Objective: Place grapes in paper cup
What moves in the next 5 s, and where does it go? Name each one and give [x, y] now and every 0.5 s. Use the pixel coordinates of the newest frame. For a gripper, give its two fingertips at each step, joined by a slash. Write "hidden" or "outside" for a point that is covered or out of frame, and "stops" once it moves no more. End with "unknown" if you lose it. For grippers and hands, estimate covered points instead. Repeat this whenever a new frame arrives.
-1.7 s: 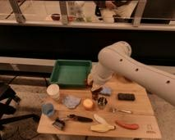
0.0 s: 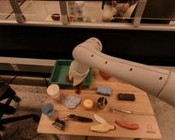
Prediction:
dark red grape bunch: [74, 84] [70, 83] [64, 83] [59, 83] [57, 82] [52, 79] [47, 77] [45, 77] [45, 78] [45, 79] [44, 79]
robot's right gripper: [72, 82]/[71, 81] [68, 81]/[67, 80] [62, 81]/[61, 80] [57, 81]/[56, 80] [55, 80]/[54, 79] [51, 76]/[50, 75] [45, 75]/[44, 74] [43, 76]/[42, 75] [42, 77]/[41, 76] [43, 78]/[42, 77] [42, 79]/[41, 78]

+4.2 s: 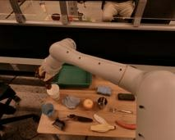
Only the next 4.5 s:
dark red grape bunch: [45, 78] [45, 79] [43, 79] [44, 80] [46, 81] [47, 81] stops
robot's right gripper: [42, 78]/[41, 77] [43, 79]/[42, 77] [42, 79]/[41, 78] [43, 80]/[42, 79] [44, 81]/[43, 80] [45, 81]/[44, 80] [45, 81]/[45, 80] [46, 82]/[45, 81] [46, 82]/[45, 81] [48, 86]/[40, 77]

